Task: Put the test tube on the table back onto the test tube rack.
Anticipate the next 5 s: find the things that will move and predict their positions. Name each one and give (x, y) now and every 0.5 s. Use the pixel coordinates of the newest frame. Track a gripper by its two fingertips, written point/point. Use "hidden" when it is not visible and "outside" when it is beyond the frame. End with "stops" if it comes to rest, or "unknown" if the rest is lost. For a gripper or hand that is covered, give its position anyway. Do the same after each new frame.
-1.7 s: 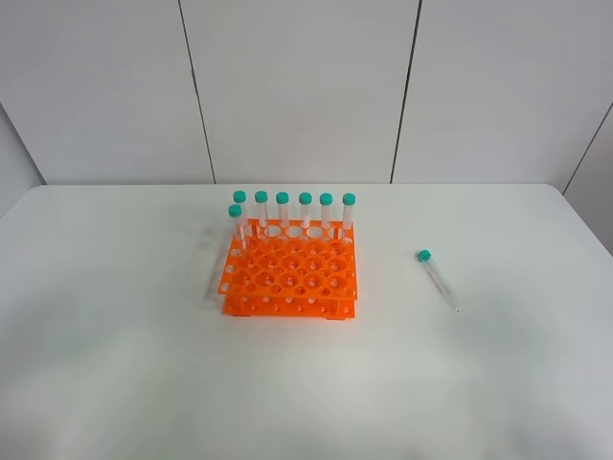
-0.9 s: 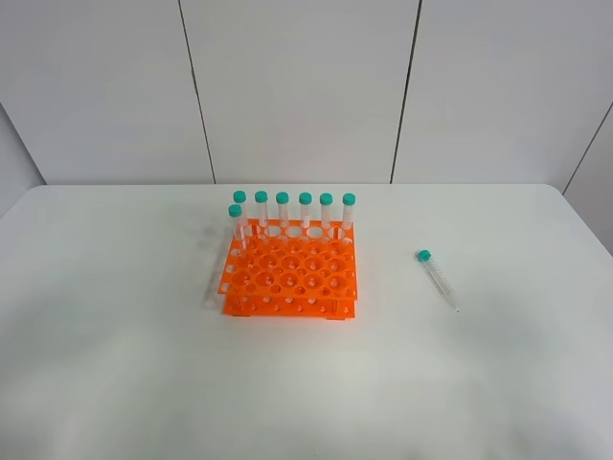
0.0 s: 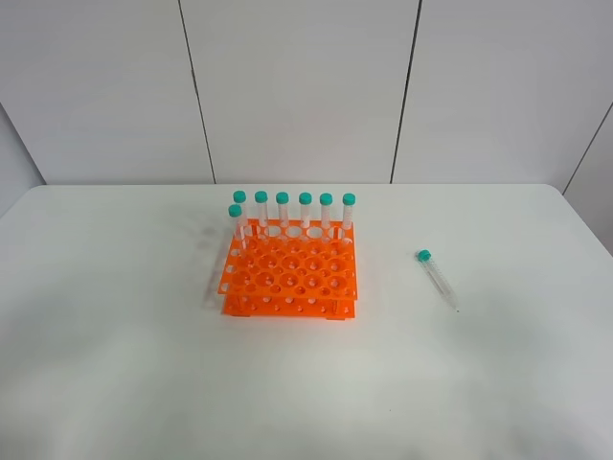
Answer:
right gripper: outside outside (540, 226)/(580, 221) (486, 234)/(530, 227) (449, 254)/(492, 246) (441, 277)/(480, 270) (431, 292)/(469, 286) (424, 294)/(461, 287) (427, 299)/(464, 290) (432, 303)/(465, 296) (440, 305)/(460, 301)

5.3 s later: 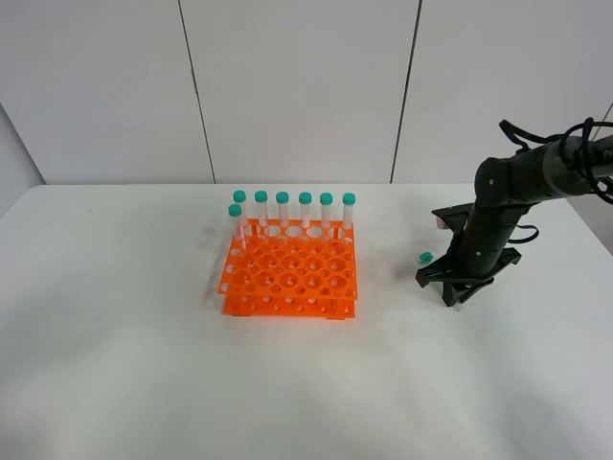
clear test tube with green cap: (442, 282) (444, 247) (447, 211) (471, 203) (510, 213) (509, 233) (465, 286) (457, 289) (463, 280) stops
right gripper: (449, 306)/(459, 303) (454, 275)/(462, 271) (458, 245)/(465, 239) (472, 243)/(483, 235) (493, 260)/(511, 250) (484, 289)/(504, 272) (450, 345)/(473, 320) (446, 346)/(470, 321) (452, 335)/(476, 311) stops

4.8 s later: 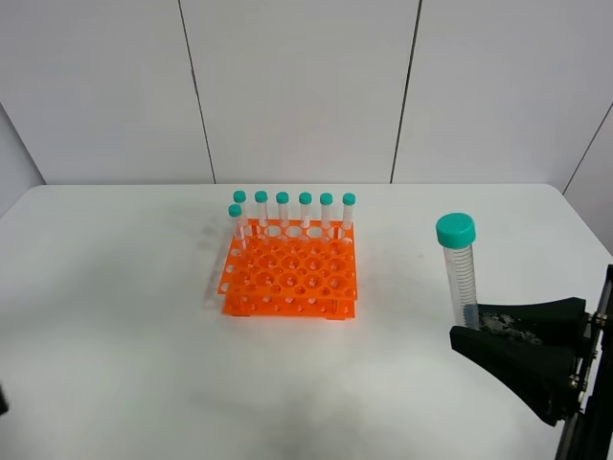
clear test tube with green cap: (462, 285) (463, 281) (463, 277) (464, 277) (464, 277) (465, 276) (470, 272) (474, 269) (477, 268) (477, 269) (467, 260)
left gripper: outside outside (317, 160)/(358, 276) (417, 154)/(472, 278) (487, 177)/(550, 317) (489, 180)/(552, 301) (496, 189)/(543, 278) (503, 198)/(534, 255) (507, 204)/(529, 242) (508, 205)/(530, 243) (496, 200)/(518, 237)
right gripper: (451, 337)/(475, 313) (452, 335)/(476, 311) (452, 332)/(476, 308) (452, 332)/(476, 308) (452, 332)/(476, 308) (452, 330)/(476, 306) (452, 327)/(475, 303) (451, 324)/(474, 300) (451, 322)/(474, 298) (451, 323)/(474, 299) (451, 336)/(478, 301)

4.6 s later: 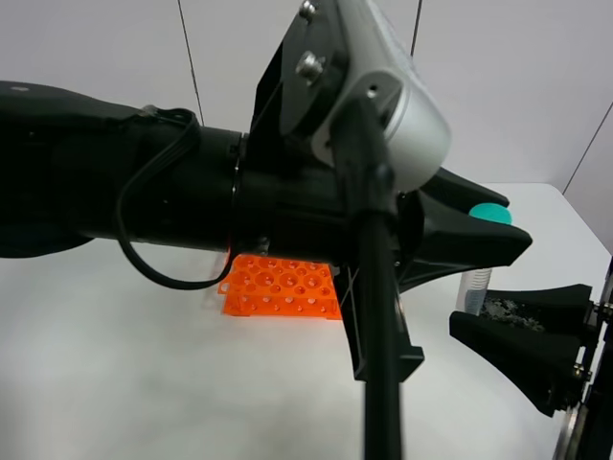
clear test tube with green cap: (477, 269) (465, 258) (452, 247) (445, 240) stops
left gripper: (508, 205)/(530, 243) (493, 198)/(515, 235) (479, 192)/(500, 226) (471, 188)/(492, 221) stops
right gripper: (451, 323)/(474, 299) (451, 339)/(479, 302) (452, 355)/(485, 304) (453, 354)/(490, 300) (454, 332)/(496, 287) (455, 309)/(502, 274) (485, 287)/(520, 258) (532, 267)/(551, 242) (566, 255)/(587, 238) (569, 266)/(589, 247) (572, 276)/(592, 255)

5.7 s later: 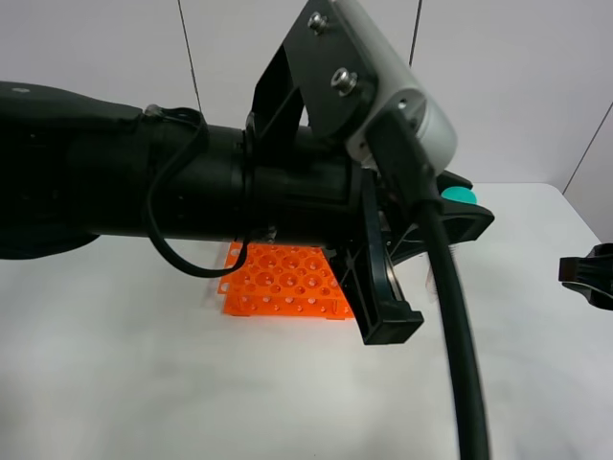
clear test tube with green cap: (445, 241) (445, 242) (442, 247) (439, 253) (437, 257) (441, 260) (443, 261) (443, 262) (443, 261) (426, 250) (384, 225)
left gripper: (471, 188)/(492, 221) (471, 188)/(492, 222) (468, 194)/(488, 227) (465, 200)/(485, 233) (463, 205)/(482, 238) (465, 207)/(485, 241) (467, 208)/(487, 242) (467, 209)/(487, 242) (468, 209)/(487, 242) (448, 200)/(467, 231) (400, 181)/(420, 205)

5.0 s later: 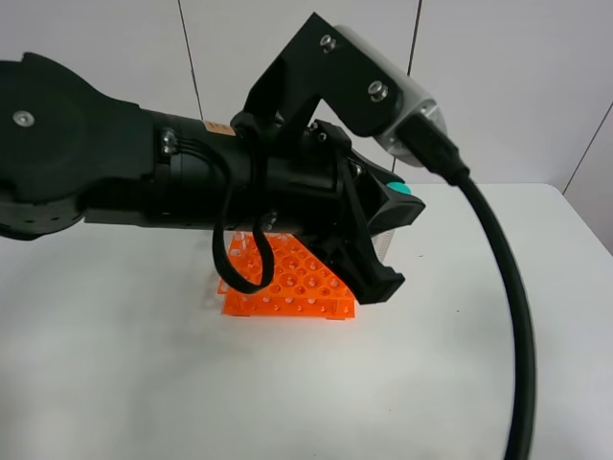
clear test tube with green cap: (387, 227) (354, 196) (324, 180) (296, 177) (272, 173) (266, 184) (259, 197) (258, 199) (260, 202) (259, 203) (255, 202)
left gripper: (403, 184)/(423, 209) (361, 146)/(380, 161) (325, 133)/(341, 142) (292, 138)/(306, 145) (268, 138)/(281, 144) (262, 151)/(276, 157) (256, 165)/(270, 170) (255, 167)/(268, 172) (256, 171)/(271, 176) (255, 171)/(270, 176) (251, 171)/(265, 175)

